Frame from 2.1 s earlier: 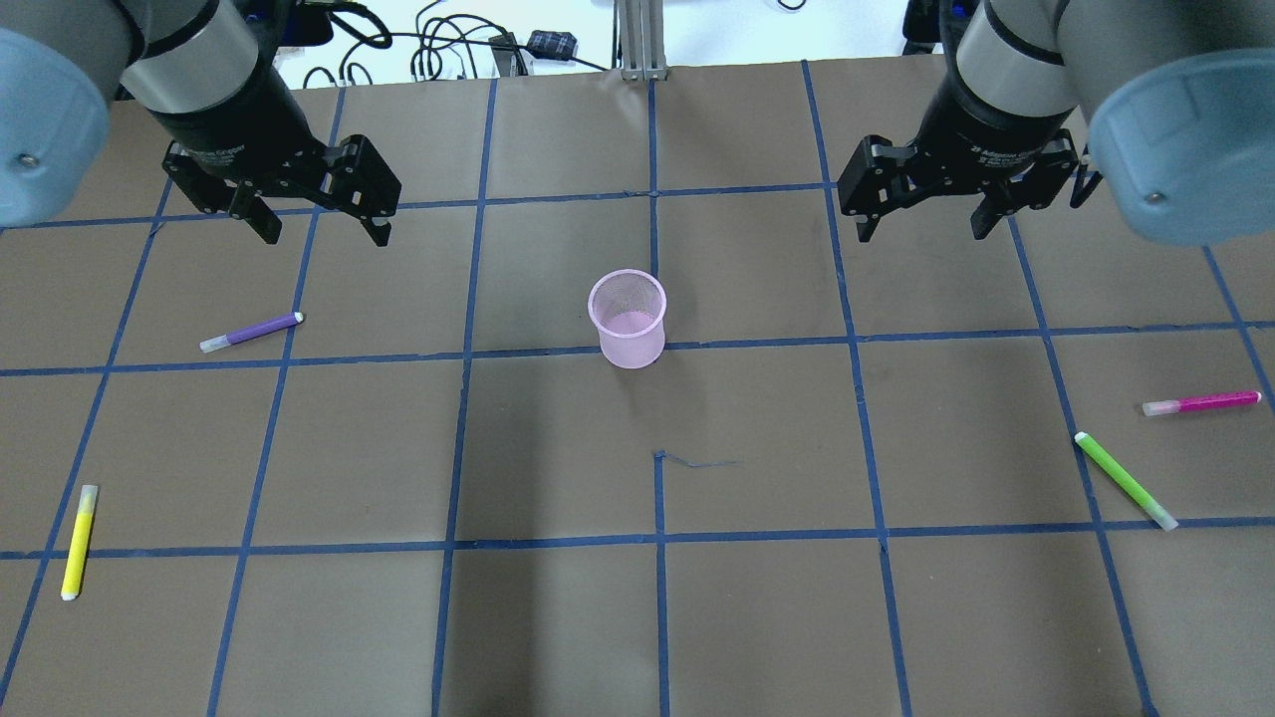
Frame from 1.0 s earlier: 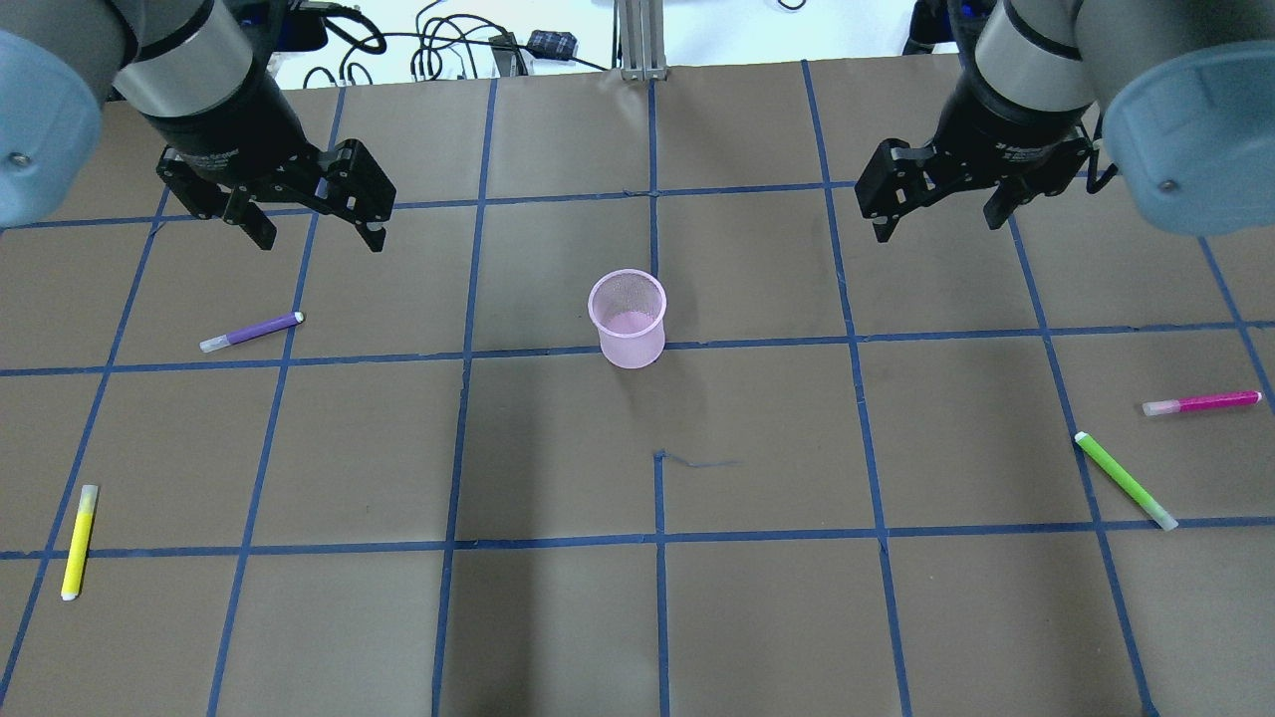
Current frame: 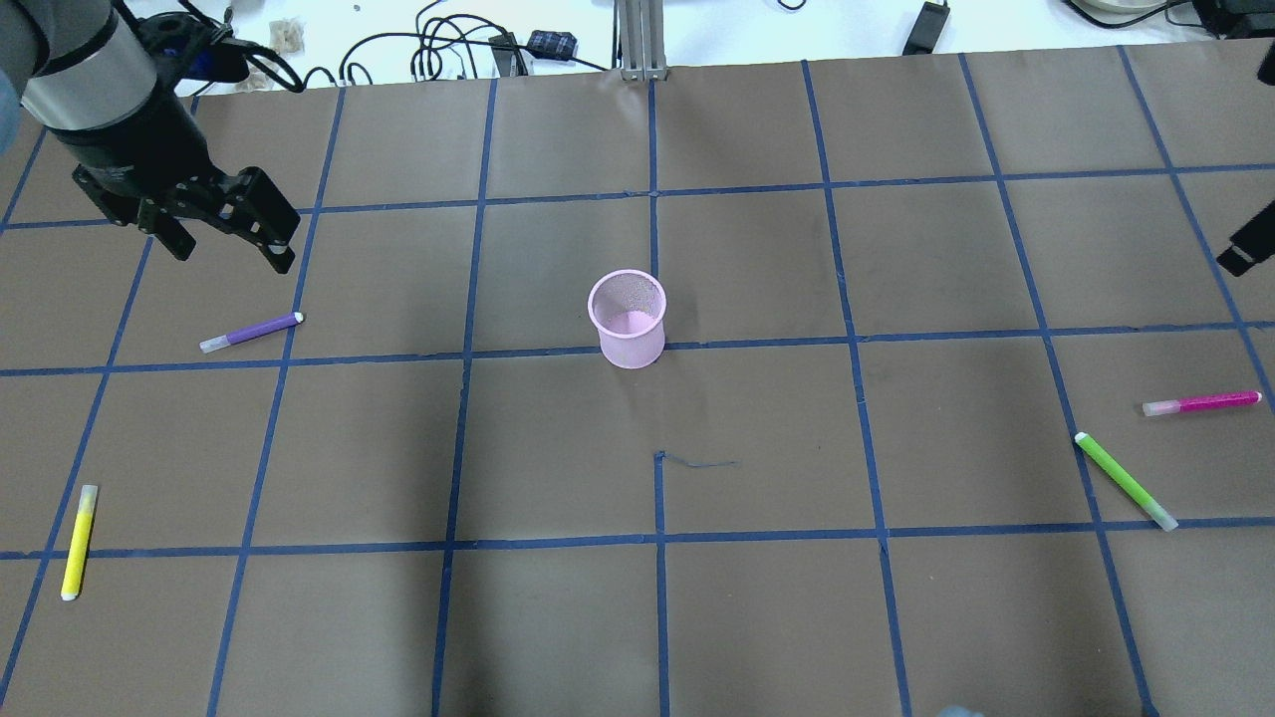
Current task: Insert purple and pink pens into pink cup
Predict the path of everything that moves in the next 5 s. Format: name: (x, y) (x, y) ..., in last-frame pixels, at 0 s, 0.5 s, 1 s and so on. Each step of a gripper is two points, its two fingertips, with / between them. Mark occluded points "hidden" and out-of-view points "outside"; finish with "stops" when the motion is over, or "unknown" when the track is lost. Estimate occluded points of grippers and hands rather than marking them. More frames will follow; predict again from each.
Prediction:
purple pen: (253, 333) (253, 333) (253, 333) (253, 333) (253, 333) (253, 333) (253, 333) (247, 330) (238, 325) (232, 316) (230, 303)
pink pen: (1201, 404) (1201, 404) (1201, 404) (1201, 404) (1201, 404) (1201, 404) (1201, 400) (1198, 375) (1192, 338) (1129, 297) (987, 256)
robot's left gripper: (200, 254)/(292, 265) (193, 244)/(261, 275) (238, 236)/(283, 281) (259, 260)/(287, 308) (277, 288)/(300, 337) (283, 297)/(303, 340) (288, 305)/(305, 341) (294, 316)/(301, 330) (285, 306)/(289, 316) (272, 291)/(277, 300) (275, 269)/(281, 278)
robot's right gripper: (1224, 261)/outside outside outside outside/(1265, 332) (1260, 410)/(1242, 345) (1245, 421)/(1224, 361) (1237, 415)/(1223, 376) (1242, 404)/(1237, 390) (1266, 359)/(1261, 344) (1185, 299)/(1183, 285) (1025, 266)/(1028, 252)

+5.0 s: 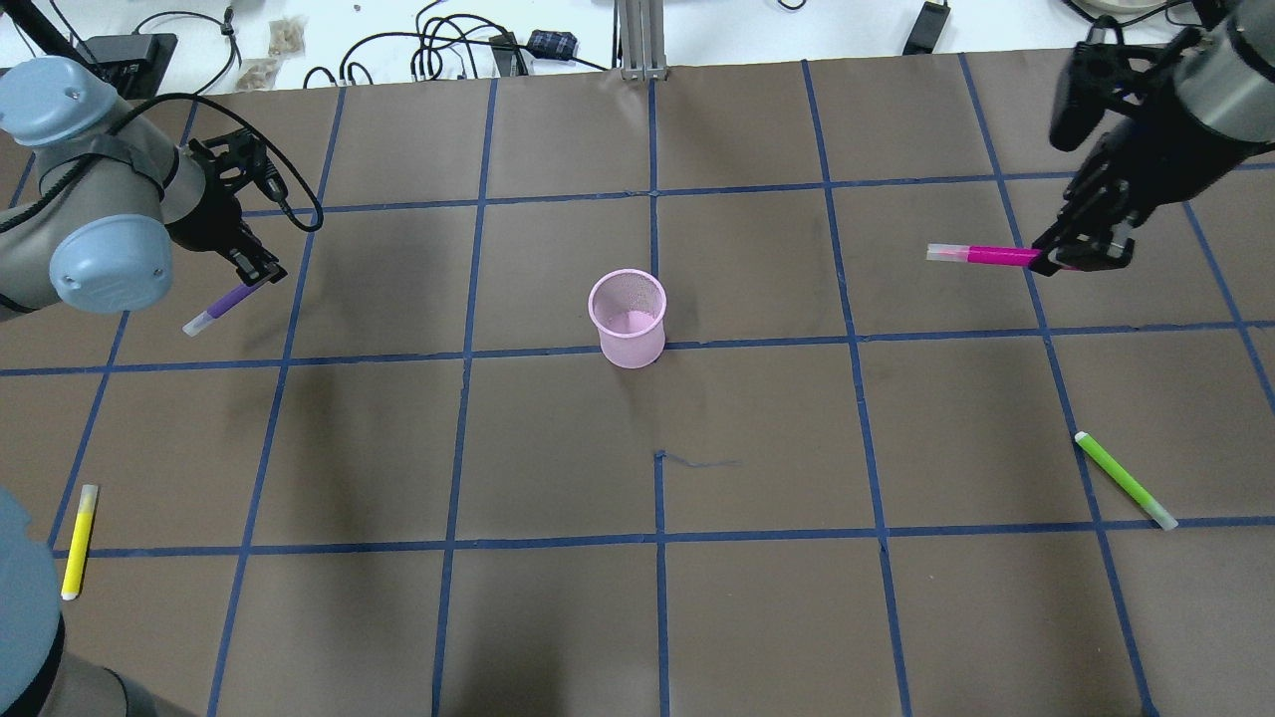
purple pen: (229, 303) (252, 305) (255, 315) (255, 315) (255, 315) (255, 315) (255, 311) (369, 296) (492, 279) (540, 262) (586, 246)
pink pen: (996, 255) (828, 265) (719, 266) (666, 285) (652, 307) (649, 311) hidden hidden (634, 319) stops
robot's left gripper: (274, 270)/(280, 279) (292, 266)/(298, 274) (291, 275)/(298, 283) (290, 275)/(297, 283) (290, 275)/(297, 283) (290, 273)/(297, 281) (290, 269)/(297, 277) (358, 250)/(366, 257) (511, 225)/(522, 229) (604, 158)/(617, 160) (621, 162)/(634, 165)
robot's right gripper: (1036, 267)/(1038, 253) (847, 279)/(853, 264) (722, 271)/(729, 256) (683, 294)/(689, 279) (673, 315)/(677, 301) (669, 319)/(675, 303) (663, 322)/(678, 277) (728, 250)/(752, 206) (830, 210)/(871, 176) (877, 200)/(943, 182) (876, 188)/(952, 179)

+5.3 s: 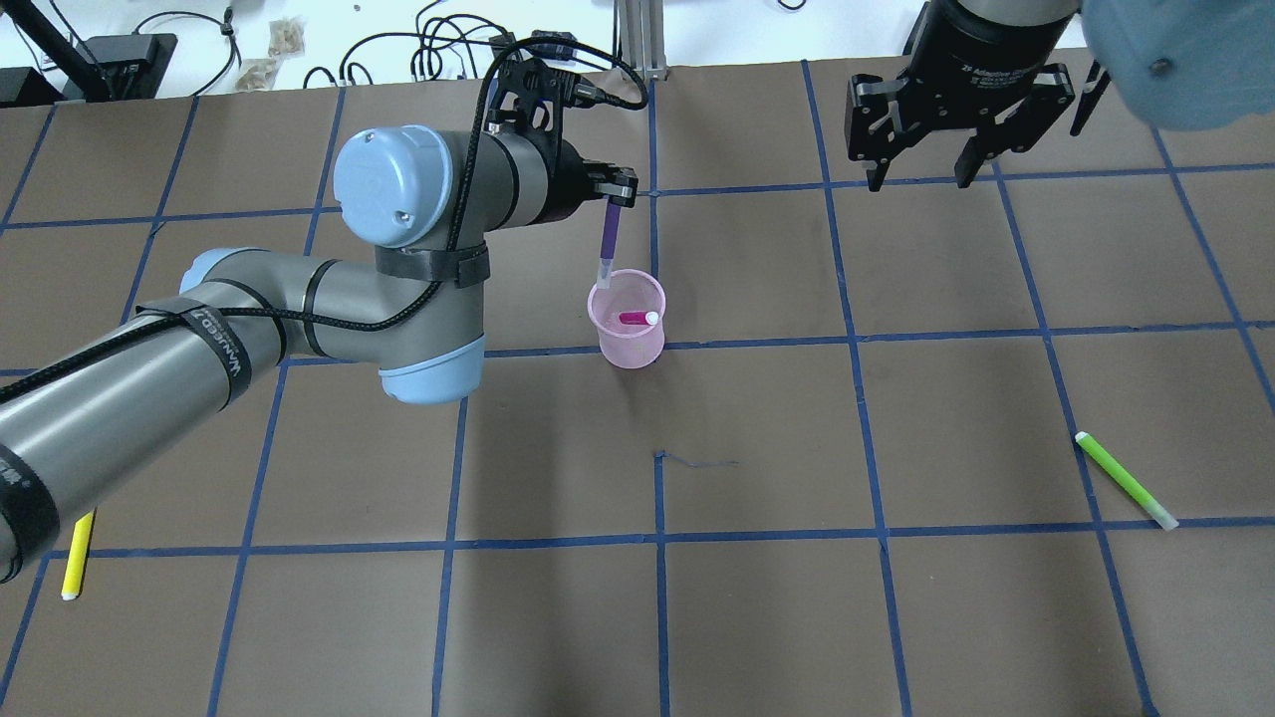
purple pen: (610, 237) (617, 248) (619, 267) (614, 284) (618, 299) stops
robot's left gripper: (615, 175)/(628, 178) (621, 188)/(634, 192) (627, 208)/(639, 211) (619, 223)/(649, 231) (599, 219)/(663, 237) (584, 218)/(652, 232) (507, 190)/(583, 198) (358, 212)/(443, 225) (301, 208)/(396, 209) (287, 217)/(385, 220) (287, 217)/(385, 221)

